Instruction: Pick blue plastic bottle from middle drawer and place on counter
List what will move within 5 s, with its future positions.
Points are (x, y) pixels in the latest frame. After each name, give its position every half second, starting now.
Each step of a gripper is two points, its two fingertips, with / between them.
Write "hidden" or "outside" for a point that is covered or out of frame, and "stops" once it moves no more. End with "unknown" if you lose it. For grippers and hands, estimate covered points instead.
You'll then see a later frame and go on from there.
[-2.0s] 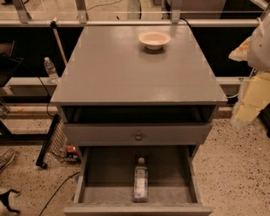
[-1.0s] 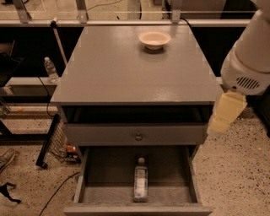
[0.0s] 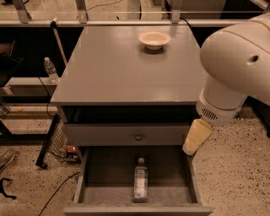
robot gripper with yellow fingers: (187, 152)/(210, 104) (183, 155)/(207, 110) (171, 164)/(198, 124) (161, 170)/(191, 136) (153, 170)/(186, 141) (147, 170)/(182, 146) (145, 171)/(181, 149) (144, 169)/(181, 151) (140, 167)/(178, 155) (136, 166)/(174, 160) (133, 167)/(170, 166)

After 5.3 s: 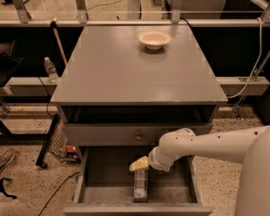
blue-labeled plastic bottle: (141, 181) (141, 181) (141, 181) (141, 181) (141, 181) (141, 181) (141, 181) (140, 181) (139, 181) (137, 180) (135, 178)
robot gripper with yellow fingers: (130, 168)/(168, 170) (127, 173)/(165, 174) (126, 174)/(164, 175) (126, 176)/(164, 177) (126, 178)/(163, 180) (124, 180)/(160, 183) (122, 180)/(158, 183) (128, 181)/(153, 183) (131, 181)/(148, 181) (129, 182)/(146, 180) (127, 181)/(144, 177)

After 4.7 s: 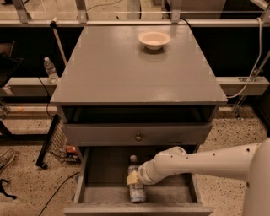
blue-labeled plastic bottle: (136, 180) (135, 177) (134, 174) (133, 175) (132, 179) (133, 178) (132, 172) (132, 165) (132, 157) (133, 150) (133, 139)
robot gripper with yellow fingers: (128, 182)/(145, 180) (127, 180)/(144, 176) (126, 177)/(143, 173) (125, 179)/(142, 174) (123, 185)/(140, 177) (124, 184)/(141, 176) (124, 180)/(141, 170) (123, 172)/(141, 162) (123, 165)/(140, 154) (124, 160)/(141, 148) (124, 150)/(140, 137)

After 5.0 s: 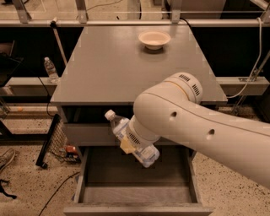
blue-labeled plastic bottle: (133, 139) (133, 127) (132, 115) (130, 104) (128, 92) (126, 82) (124, 76) (123, 75) (123, 75) (122, 75) (121, 78)
robot gripper with yellow fingers: (124, 150)/(140, 137) (124, 138)/(140, 124) (124, 126)/(138, 112) (123, 114)/(135, 100) (123, 103)/(133, 89) (121, 92)/(130, 78) (120, 85)/(128, 71) (119, 84)/(127, 70) (119, 83)/(127, 70) (118, 84)/(127, 70) (116, 86)/(128, 70)

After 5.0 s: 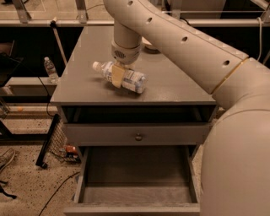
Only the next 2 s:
blue-labeled plastic bottle: (121, 78) (128, 71) stops
robot gripper with yellow fingers: (116, 86)/(128, 70) (110, 92)/(134, 62) (117, 88)/(141, 57) (131, 82)/(154, 52) (148, 78)/(172, 49)

